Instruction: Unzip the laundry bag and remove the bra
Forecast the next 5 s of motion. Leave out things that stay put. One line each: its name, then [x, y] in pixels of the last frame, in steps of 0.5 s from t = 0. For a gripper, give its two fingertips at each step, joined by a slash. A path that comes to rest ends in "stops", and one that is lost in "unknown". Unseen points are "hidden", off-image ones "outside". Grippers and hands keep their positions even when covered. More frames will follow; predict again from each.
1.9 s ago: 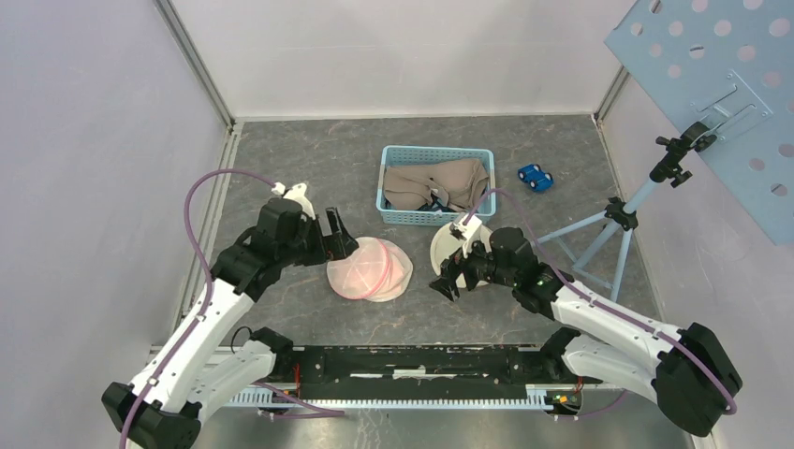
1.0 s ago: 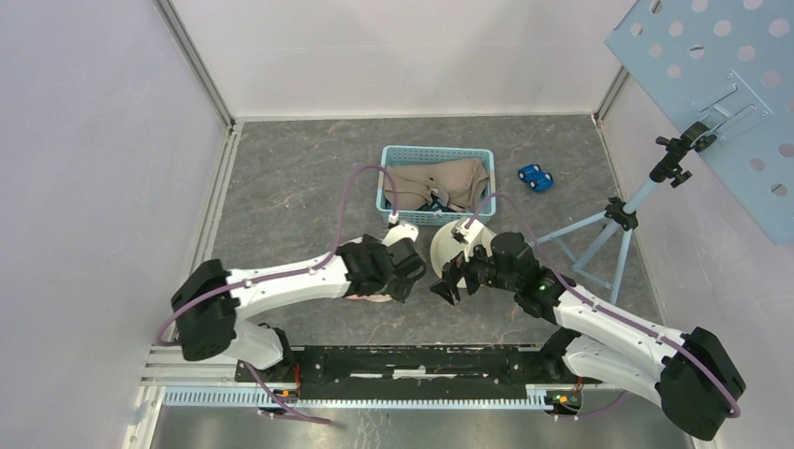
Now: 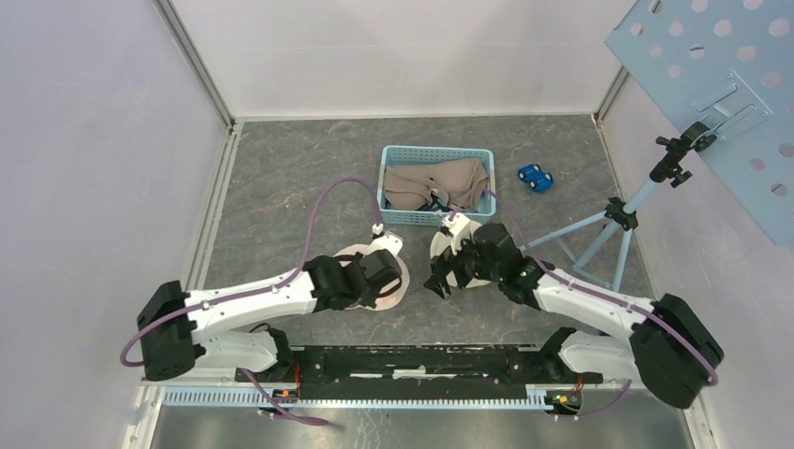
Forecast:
robot's left gripper: [369, 288]/[369, 288] [338, 285]/[366, 285] [335, 287]/[340, 284] [350, 276]/[353, 274] [362, 251]/[370, 248] [352, 289]/[362, 283] [356, 281]/[366, 275] [352, 265]/[371, 257] [352, 278]/[372, 270] stops
robot's right gripper: [423, 283]/[443, 261] [374, 254]/[392, 233] [381, 268]/[386, 263] [383, 300]/[388, 294] [373, 303]/[385, 283] [382, 253]/[398, 237] [394, 281]/[405, 272] [382, 298]/[392, 284] [401, 286]/[409, 261] [406, 296]/[407, 269] [405, 291]/[403, 270]

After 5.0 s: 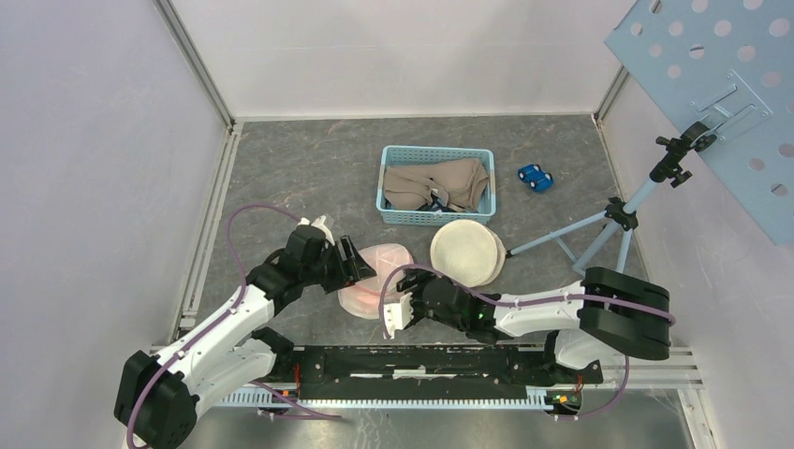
robot's left gripper: [355, 281]/[374, 273] [354, 274]/[375, 266] [349, 274]/[371, 268] [350, 274]/[372, 268] [348, 274]/[373, 267] [349, 272]/[373, 266] [356, 267]/[378, 262] [367, 269]/[383, 261] [378, 265]/[378, 265] [380, 264]/[380, 264] [376, 267]/[384, 258]
robot's right gripper: [405, 291]/[403, 270] [401, 277]/[401, 277] [400, 291]/[399, 272] [396, 285]/[395, 272] [391, 281]/[389, 266] [389, 270]/[389, 270] [398, 279]/[398, 279] [395, 278]/[396, 277] [394, 282]/[396, 273] [402, 294]/[409, 269] [403, 280]/[403, 280]

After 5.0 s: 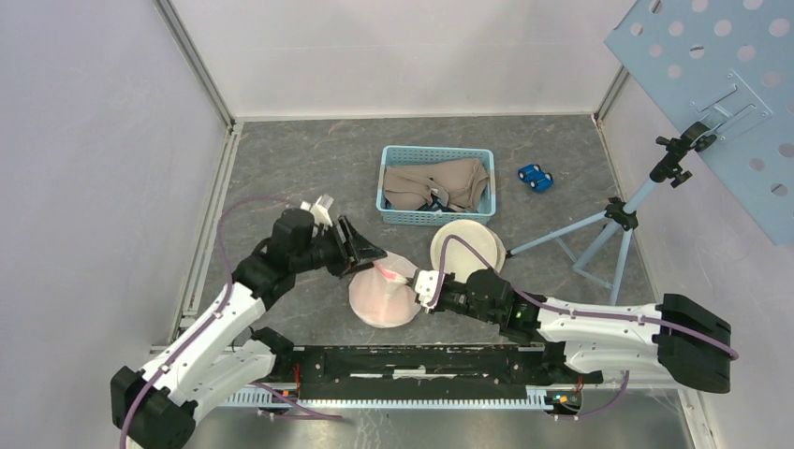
pink mesh laundry bag: [386, 290] [397, 299] [398, 300] [399, 302] [398, 303] [397, 305] [395, 306] [395, 304] [397, 302] [400, 304] [396, 297]
robot's left gripper: [373, 263]/[385, 254] [361, 262]/[373, 274] [377, 283]/[383, 297] [388, 272]/[392, 285] [393, 273]/[396, 284] [393, 275]/[396, 285] [396, 275]/[399, 286] [393, 271]/[398, 283] [391, 267]/[399, 277] [392, 268]/[401, 274] [404, 266]/[411, 270]

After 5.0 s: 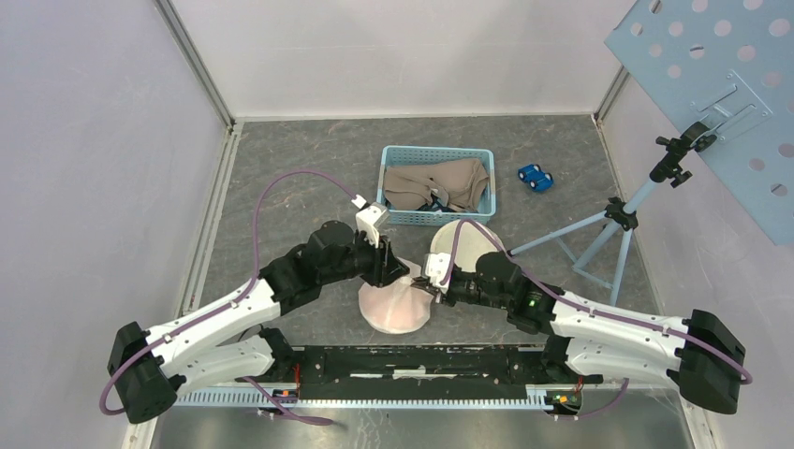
pink mesh laundry bag: [396, 298] [397, 293] [398, 306] [397, 312] [395, 315] [394, 319] [394, 319] [393, 311] stops
robot's left gripper: [402, 265]/[410, 270] [397, 267]/[407, 278] [386, 280]/[395, 299] [385, 285]/[389, 295] [380, 269]/[388, 296] [385, 286]/[385, 286] [386, 287]/[386, 287] [385, 267]/[389, 282] [384, 261]/[392, 277] [391, 262]/[397, 274] [390, 263]/[394, 269]
robot's right gripper: [410, 282]/[410, 282] [411, 280]/[411, 280] [412, 292]/[412, 292] [408, 297]/[408, 297] [405, 291]/[405, 291] [404, 299]/[404, 281] [400, 303]/[400, 276] [399, 281]/[399, 281] stops

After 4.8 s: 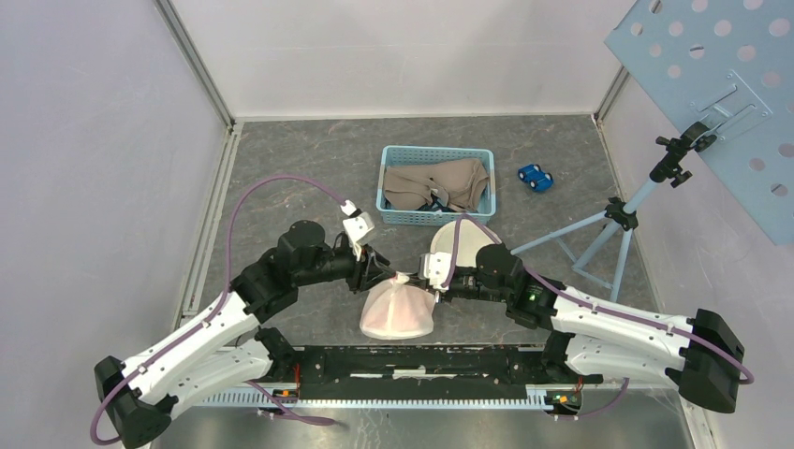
robot's left gripper: [390, 262]/[395, 271] [396, 265]/[399, 268] [398, 262]/[401, 267] [393, 266]/[397, 272] [401, 270]/[404, 272] [403, 274]/[405, 276] [404, 278]/[405, 279] [416, 285]/[417, 288] [392, 282]/[396, 297] [385, 280]/[389, 306] [391, 287]/[393, 309]
robot's right gripper: [402, 280]/[402, 280] [402, 279]/[402, 279] [400, 277]/[400, 277] [403, 277]/[403, 277] [405, 279]/[405, 279] [405, 280]/[405, 280] [404, 283]/[404, 283] [404, 287]/[404, 287] [403, 283]/[403, 283] [400, 293]/[400, 293] [399, 296]/[399, 296]

